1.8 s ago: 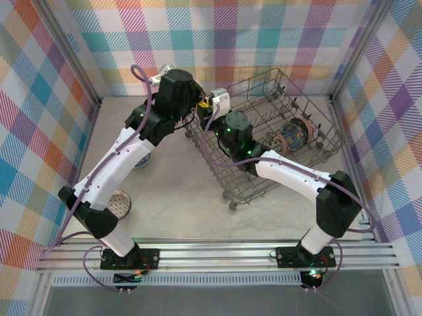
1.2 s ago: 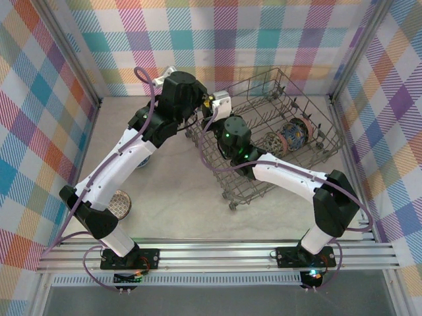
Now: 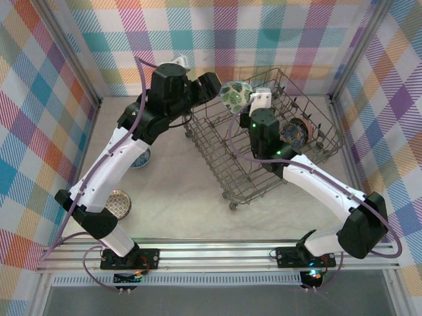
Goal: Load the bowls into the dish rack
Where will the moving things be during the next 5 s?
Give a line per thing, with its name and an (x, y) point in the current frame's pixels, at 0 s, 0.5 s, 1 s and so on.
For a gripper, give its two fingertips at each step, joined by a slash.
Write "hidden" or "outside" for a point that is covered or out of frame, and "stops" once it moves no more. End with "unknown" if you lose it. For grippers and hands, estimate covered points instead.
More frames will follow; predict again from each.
green leaf-patterned bowl: (236, 96) (251, 109) (265, 122) (280, 136) hidden hidden hidden (258, 154) stops
robot's left gripper: (199, 88)/(215, 80) (174, 100)/(189, 93) (166, 115)/(180, 108) (165, 114)/(178, 107) (166, 115)/(179, 108) (165, 117)/(177, 111) (160, 117)/(172, 109) (159, 116)/(170, 109) (157, 116)/(169, 109) (155, 119)/(166, 111) (137, 132)/(150, 122)
robot's right gripper: (254, 100)/(255, 100) (290, 117)/(291, 117) (295, 136)/(296, 135) (286, 133)/(287, 133) (279, 134)/(280, 134) (274, 138)/(274, 138) (268, 140)/(269, 140) (263, 145)/(265, 144) (258, 147)/(262, 145) (254, 146)/(264, 144) (253, 134)/(274, 130)

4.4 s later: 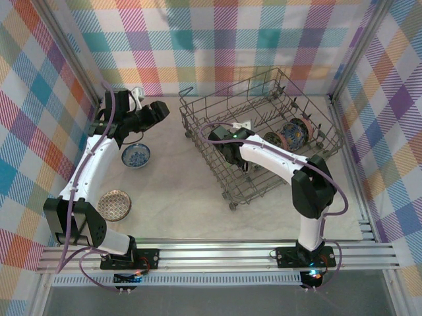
blue and white floral bowl: (136, 155) (136, 155) (136, 155) (136, 155) (136, 155) (138, 155) (144, 155) (148, 153) (167, 119) (199, 112) (210, 111)
robot's left gripper: (156, 118)/(167, 110) (141, 128)/(154, 118) (130, 162)/(143, 149) (132, 171)/(145, 157) (128, 173)/(140, 159) (134, 173)/(141, 164) (138, 170)/(141, 167) (139, 165)/(140, 164) (154, 127)/(155, 127) (187, 110)/(188, 110) (194, 110)/(195, 110)
robot's right gripper: (255, 147)/(262, 145) (253, 136)/(273, 131) (256, 131)/(277, 126) (248, 140)/(268, 134) (247, 141)/(266, 136) (246, 140)/(266, 135) (244, 138)/(264, 135) (244, 138)/(264, 134) (237, 114)/(255, 112) (227, 112)/(238, 107) (228, 109)/(237, 106)

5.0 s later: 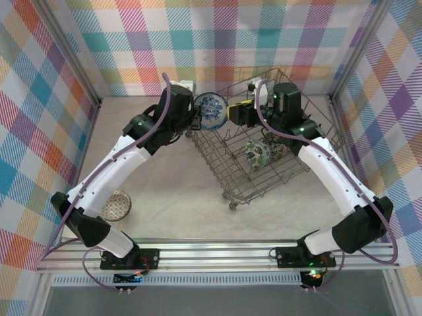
blue and white floral bowl: (210, 111) (210, 111) (212, 109) (215, 108) (217, 108) (222, 107) (233, 107) (247, 99) (261, 93) hidden hidden
robot's left gripper: (194, 110)/(195, 110) (195, 110)/(196, 110) (197, 108)/(198, 108) (199, 108)/(200, 108) (202, 107)/(203, 108) (204, 108)/(209, 108) (200, 103)/(215, 103) (182, 107)/(196, 102) (170, 109)/(184, 103) (163, 108)/(177, 102) (163, 106)/(176, 100)
robot's right gripper: (228, 109)/(237, 106) (226, 108)/(233, 106) (227, 109)/(232, 107) (229, 109)/(230, 108) (229, 108)/(233, 107) (234, 106)/(235, 106) (242, 108)/(243, 108) (264, 99)/(264, 99) (276, 88)/(277, 88) (284, 83)/(284, 82) (294, 80)/(295, 80)

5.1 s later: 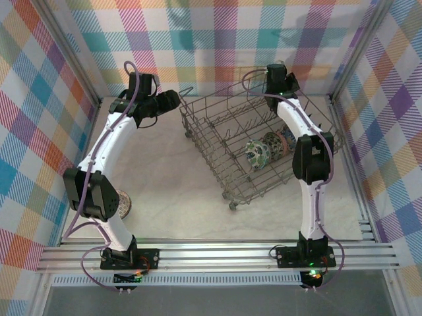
robot's left gripper: (162, 106)/(176, 100) (164, 104)/(177, 98) (165, 103)/(178, 97) (167, 101)/(180, 95) (168, 100)/(181, 94) (169, 101)/(182, 95) (170, 102)/(182, 96) (171, 101)/(183, 95) (171, 101)/(183, 95) (170, 101)/(182, 94) (170, 105)/(182, 99)
robot's right gripper: (293, 81)/(293, 81) (292, 83)/(292, 83) (288, 83)/(288, 83) (287, 87)/(287, 86) (284, 89)/(285, 88) (283, 90)/(283, 89) (282, 89)/(283, 89) (280, 93)/(281, 93) (277, 96)/(280, 93) (273, 98)/(278, 93) (266, 104)/(278, 93)

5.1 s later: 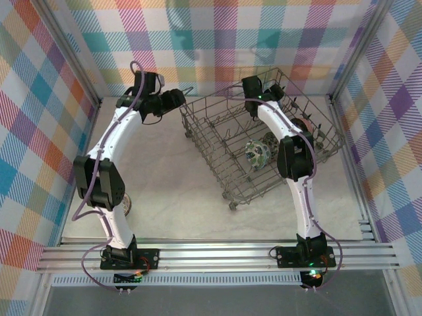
brown lattice-patterned bowl: (114, 205) (114, 205) (114, 205) (114, 205) (114, 205) (114, 205) (114, 205) (115, 205) (115, 205) (113, 200) (116, 175)
robot's left gripper: (169, 106)/(182, 99) (159, 115)/(172, 106) (135, 135)/(148, 123) (119, 185)/(131, 170) (120, 196)/(131, 183) (122, 195)/(131, 187) (124, 198)/(130, 192) (126, 197)/(129, 195) (126, 195)/(127, 195) (124, 190)/(125, 189) (120, 170)/(120, 169)
robot's right gripper: (265, 105)/(278, 93) (253, 101)/(272, 89) (240, 110)/(263, 103) (238, 131)/(260, 125) (237, 128)/(259, 121) (236, 129)/(258, 122) (235, 130)/(257, 123) stops

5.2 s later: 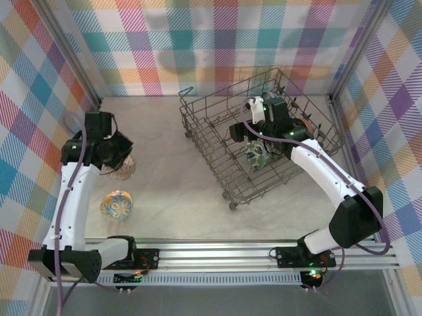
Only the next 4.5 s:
brown lattice-patterned bowl: (118, 164) (160, 118) (169, 112) (178, 107) (180, 106) (184, 106) (189, 106) (201, 103) (217, 98) (229, 94)
robot's left gripper: (127, 151)/(128, 150) (168, 104)/(168, 104) (183, 96)/(183, 96) (186, 93)/(186, 93) (187, 91)/(187, 91) (189, 90)/(189, 90) (195, 94)/(197, 90) (202, 91)/(210, 81) (218, 93)/(230, 81) (183, 85)/(196, 73)
robot's right gripper: (233, 128)/(253, 121) (212, 119)/(229, 111) (194, 120)/(207, 112) (191, 114)/(200, 109) (192, 107)/(199, 104) (196, 104)/(199, 103) (202, 103)/(204, 103) (210, 101)/(211, 101) (232, 100)/(232, 100) (254, 88)/(255, 88)

